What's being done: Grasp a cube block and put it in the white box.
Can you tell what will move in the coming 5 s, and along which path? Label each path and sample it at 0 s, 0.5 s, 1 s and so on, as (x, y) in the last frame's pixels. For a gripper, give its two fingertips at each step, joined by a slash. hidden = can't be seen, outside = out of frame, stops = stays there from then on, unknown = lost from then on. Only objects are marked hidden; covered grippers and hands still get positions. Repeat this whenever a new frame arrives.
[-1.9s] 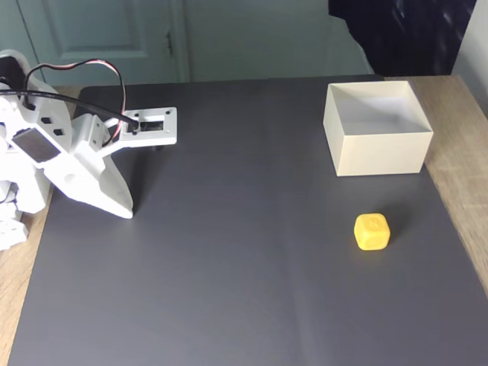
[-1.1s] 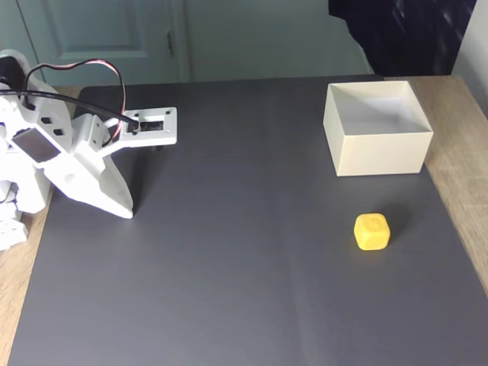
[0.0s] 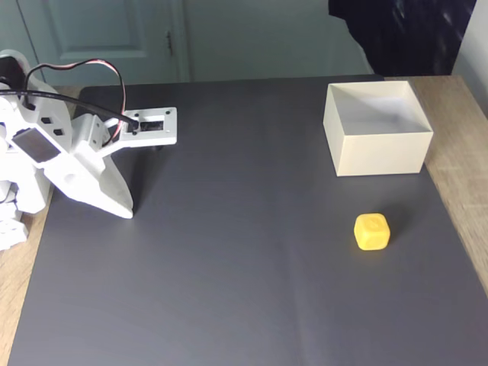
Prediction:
gripper: (132, 213)/(135, 210) (132, 213)/(135, 210) (132, 213)/(135, 210) (130, 218)/(133, 215) (156, 195)/(157, 195) (214, 181)/(215, 181) (324, 160)/(324, 160) (384, 183)/(384, 183) (397, 207)/(400, 204) (387, 235)/(409, 218) (393, 249)/(423, 226)

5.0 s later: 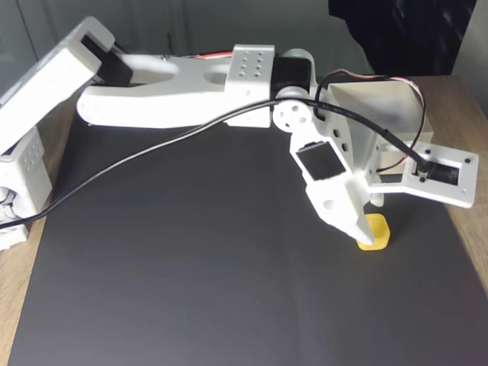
yellow cube: (372, 232) (372, 232) (372, 231) (372, 231) (382, 215) (396, 156) (393, 58) (391, 52) (393, 71) (363, 112) (361, 130)
gripper: (393, 249)/(423, 226) (391, 262)/(422, 239) (391, 267)/(421, 245) (395, 261)/(415, 245) (389, 249)/(402, 238) (428, 172)/(440, 157) (416, 60)/(424, 43) (415, 55)/(422, 38) (422, 82)/(428, 66) (414, 102)/(422, 81) (408, 107)/(416, 88)

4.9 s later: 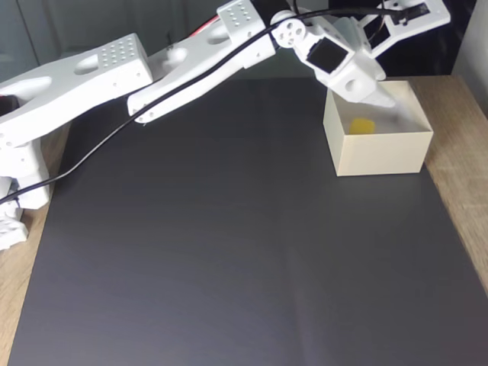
gripper: (411, 105)/(421, 80) (396, 76)/(399, 69) (367, 10)/(368, 8) outside outside outside (203, 3)/(203, 3) (195, 53)/(195, 53) (202, 101)/(203, 101) (200, 153)/(201, 153) (180, 185)/(180, 185)

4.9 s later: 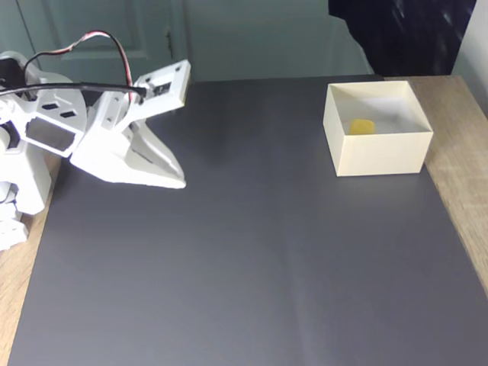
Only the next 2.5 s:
gripper: (186, 179)/(186, 179) (155, 204)/(155, 204) (132, 216)/(133, 216) stops

